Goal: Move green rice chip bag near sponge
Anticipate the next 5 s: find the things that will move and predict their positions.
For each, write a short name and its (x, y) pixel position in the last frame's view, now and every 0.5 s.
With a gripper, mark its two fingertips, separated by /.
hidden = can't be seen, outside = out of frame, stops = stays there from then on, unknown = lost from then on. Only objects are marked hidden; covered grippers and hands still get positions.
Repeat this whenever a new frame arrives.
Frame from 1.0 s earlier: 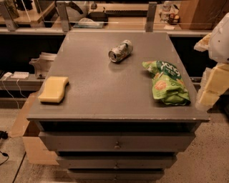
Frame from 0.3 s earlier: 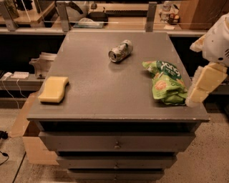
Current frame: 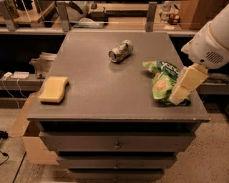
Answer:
green rice chip bag: (168, 82) (168, 82) (168, 82) (168, 82) (168, 82) (168, 82) (168, 82) (168, 81) (168, 80) (166, 78) (156, 67)
robot gripper with yellow fingers: (174, 101)/(182, 50) (161, 93)/(178, 55) (156, 85)/(170, 63) (154, 87)/(168, 66) (151, 88)/(166, 68) (150, 90)/(164, 71) (151, 90)/(164, 72) (156, 88)/(163, 76) (157, 87)/(162, 79) (157, 85)/(161, 77) (149, 76)/(153, 69)

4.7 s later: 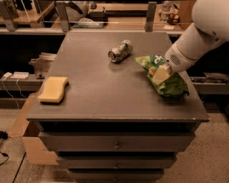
green rice chip bag: (165, 75) (151, 63) (142, 59) (135, 59) (131, 63) (105, 73) (79, 84) (73, 87) (71, 87) (72, 88) (73, 89)
yellow sponge: (54, 89) (54, 89) (54, 89) (54, 89) (54, 89) (54, 89) (54, 89) (52, 89) (50, 87) (50, 86) (48, 87)
robot gripper with yellow fingers: (156, 83)/(160, 76) (146, 73)/(150, 66) (140, 69)/(143, 62) (136, 70)/(139, 63) (132, 73)/(135, 66) (109, 83)/(111, 76) (85, 93)/(86, 86) (79, 96)/(80, 88) (78, 97)/(79, 88) (80, 98)/(81, 83) (84, 102)/(84, 74)

